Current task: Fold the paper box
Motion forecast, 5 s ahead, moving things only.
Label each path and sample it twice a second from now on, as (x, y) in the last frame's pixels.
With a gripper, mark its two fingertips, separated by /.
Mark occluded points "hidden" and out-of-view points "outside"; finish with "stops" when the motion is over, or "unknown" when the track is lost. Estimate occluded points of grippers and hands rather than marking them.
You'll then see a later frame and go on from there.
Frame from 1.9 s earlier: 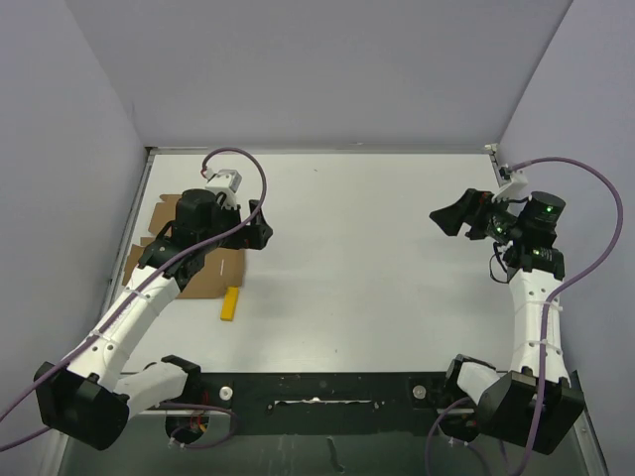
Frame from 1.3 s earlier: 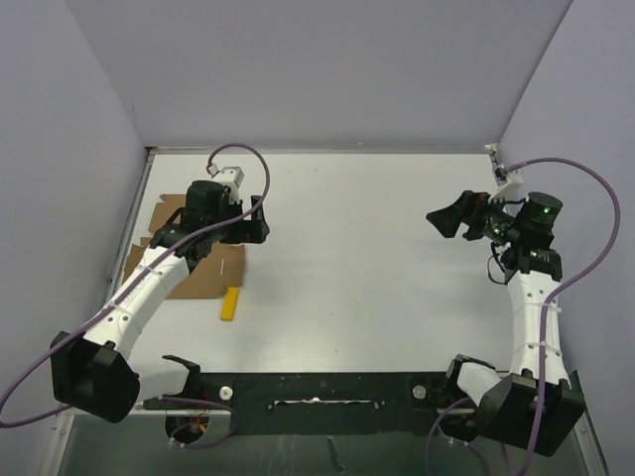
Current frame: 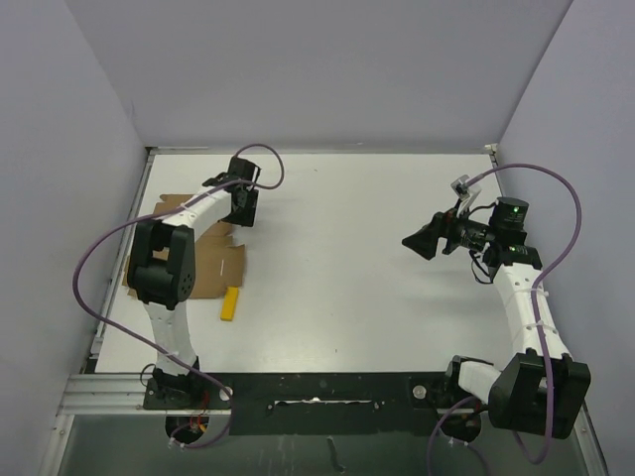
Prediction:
brown cardboard box blank: (186, 249) (185, 249) (183, 247) (195, 238) (234, 235) (282, 235) (311, 236) (311, 236) (311, 236) (316, 238) (349, 265)
robot's left gripper: (219, 220)/(241, 224) (221, 224)/(230, 225) (223, 220)/(225, 220) (227, 205)/(229, 206) (267, 193)/(269, 193) (338, 195)/(341, 194) (314, 218)/(339, 220) (243, 232)/(267, 229) (247, 247)/(260, 244) (261, 246)/(263, 245) (291, 279)/(297, 278)
robot's right gripper: (403, 240)/(423, 227) (403, 240)/(422, 228) (403, 241)/(421, 228) (402, 241)/(420, 228) (401, 239)/(419, 226) (400, 237)/(416, 229) (403, 235)/(419, 228) (401, 240)/(414, 230) (401, 241)/(414, 230) (401, 241)/(414, 232) (400, 242)/(413, 236)

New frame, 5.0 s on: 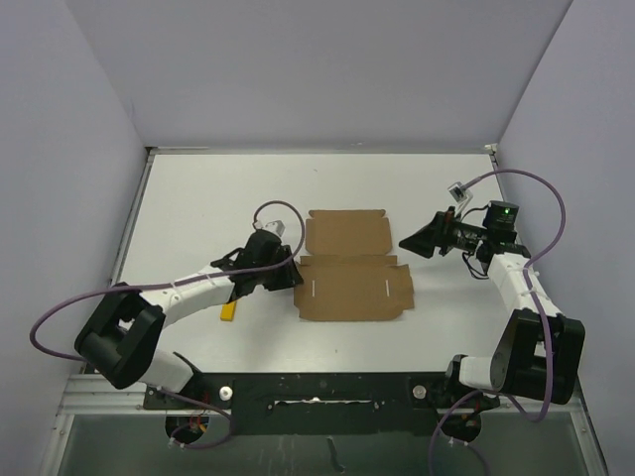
brown cardboard box blank: (352, 268) (353, 269) (353, 269) (353, 269) (353, 269) (353, 269) (353, 269) (353, 269) (357, 270) (353, 256) (352, 254)
robot's left gripper: (293, 282)/(301, 280) (277, 254)/(302, 252) (276, 242)/(299, 237) (283, 239)/(302, 229) (284, 237)/(301, 227) (301, 230)/(314, 223) (306, 235)/(316, 230) (309, 238)/(317, 233) (309, 241)/(318, 237) (280, 231)/(301, 230) (277, 192)/(297, 211)
robot's right gripper: (400, 242)/(413, 236) (396, 243)/(409, 235) (394, 242)/(407, 229) (389, 249)/(401, 234) (402, 246)/(415, 239) (401, 245)/(415, 240) (396, 246)/(407, 247) (386, 241)/(394, 243) (384, 240)/(385, 240) (385, 224)/(386, 223) (386, 220)/(387, 219)

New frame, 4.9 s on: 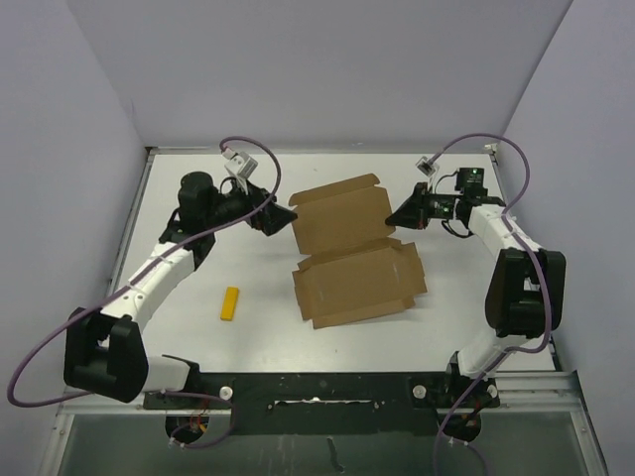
brown cardboard box blank: (352, 254) (351, 254) (350, 256) (350, 258) (349, 261) (349, 261) (349, 261) (344, 260) (339, 257) stops
robot's left gripper: (276, 197)/(297, 214) (286, 183)/(298, 204) (319, 173)/(326, 191) (321, 188)/(326, 201) (299, 209)/(304, 217) (301, 211)/(304, 217) (305, 218)/(306, 219) (300, 222)/(301, 223) (290, 225)/(291, 226) stops
robot's right gripper: (386, 221)/(387, 220) (384, 219)/(384, 218) (381, 224)/(381, 223) (381, 226)/(381, 225) (381, 226)/(381, 225) (381, 226)/(381, 225) (381, 226)/(381, 225) (384, 230)/(387, 219) (391, 251)/(404, 231) (391, 246)/(400, 236) (389, 248)/(396, 241)

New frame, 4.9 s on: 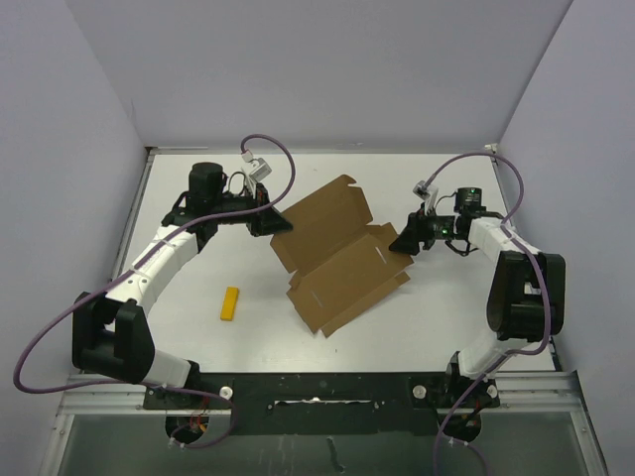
brown cardboard box blank: (337, 256) (337, 251) (336, 247) (336, 248) (336, 248) (336, 246) (335, 245) (336, 249) (336, 249) (336, 246) (337, 243)
robot's left gripper: (292, 225)/(293, 226) (291, 220)/(292, 221) (295, 214)/(296, 214) (297, 211)/(298, 211) (297, 211)/(297, 211) (301, 203)/(302, 204) (303, 206)/(304, 207) (304, 209)/(305, 210) (304, 209)/(305, 210) stops
robot's right gripper: (389, 247)/(398, 239) (388, 243)/(389, 242) (388, 241)/(389, 240) (385, 242)/(386, 241) (381, 246)/(382, 244) (382, 240)/(383, 239) (380, 242)/(385, 236) (380, 243)/(388, 231) (384, 251)/(391, 242) (385, 244)/(386, 243) (385, 238)/(387, 237)

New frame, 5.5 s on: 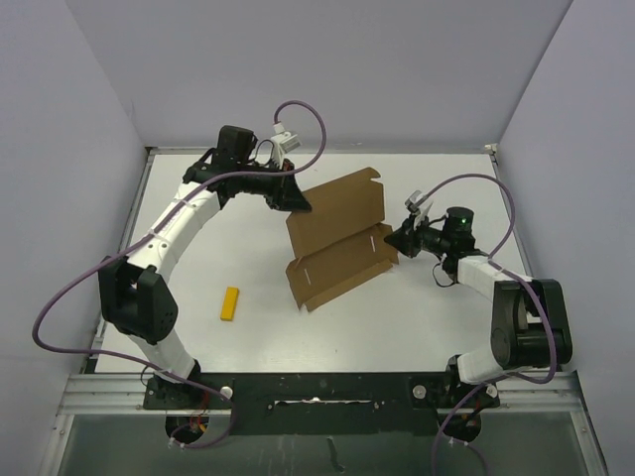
brown cardboard box blank: (339, 239) (340, 237) (339, 241) (339, 248) (340, 254) (341, 255) (341, 253) (342, 251) (339, 247) stops
robot's left gripper: (311, 207)/(312, 208) (314, 210)/(315, 211) (313, 218)/(314, 219) (312, 220)/(313, 221) (311, 220)/(312, 221) (310, 219)/(311, 220) (311, 219)/(312, 221) (311, 218)/(312, 219) (313, 215)/(314, 216) (312, 222)/(313, 223) (312, 223)/(313, 224)
robot's right gripper: (385, 238)/(386, 237) (386, 233)/(388, 231) (385, 238)/(386, 236) (382, 247)/(384, 244) (382, 246)/(387, 237) (399, 234)/(407, 221) (395, 241)/(403, 230) (393, 239)/(394, 237) (391, 236)/(392, 235) (384, 239)/(385, 237) (381, 242)/(382, 240)

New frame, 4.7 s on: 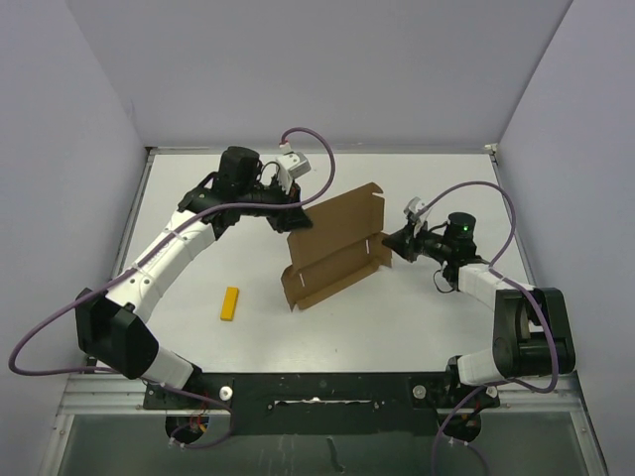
brown cardboard box blank: (336, 245) (335, 249) (338, 255) (338, 257) (338, 258) (336, 259) (332, 264) (329, 268) (329, 268) (334, 264) (336, 262)
robot's left gripper: (312, 223)/(313, 224) (311, 223)/(312, 224) (311, 223)/(312, 224) (311, 223)/(312, 225) (311, 224)/(312, 225) (310, 223)/(311, 225) (307, 229)/(308, 230) (304, 235)/(305, 237) stops
robot's right gripper: (383, 240)/(384, 239) (378, 246)/(380, 242) (378, 248)/(383, 236) (407, 229)/(409, 226) (392, 244)/(393, 244) (382, 252)/(384, 248) (379, 256)/(381, 250) (376, 258)/(378, 252) (379, 262)/(382, 251) (384, 255)/(392, 242) (387, 247)/(388, 245)

